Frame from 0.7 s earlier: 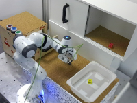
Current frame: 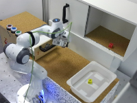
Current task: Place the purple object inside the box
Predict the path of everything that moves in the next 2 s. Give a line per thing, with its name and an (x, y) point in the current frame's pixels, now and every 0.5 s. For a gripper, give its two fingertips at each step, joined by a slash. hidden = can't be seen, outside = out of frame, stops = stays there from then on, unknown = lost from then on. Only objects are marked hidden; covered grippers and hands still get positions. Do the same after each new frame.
small purple block: (64, 47) (57, 41) (50, 36) (43, 33) (38, 35)
gripper: (65, 43)/(62, 43) (60, 35)/(57, 35) (52, 28)/(49, 29) (44, 29)/(41, 30) (39, 32)/(36, 33)

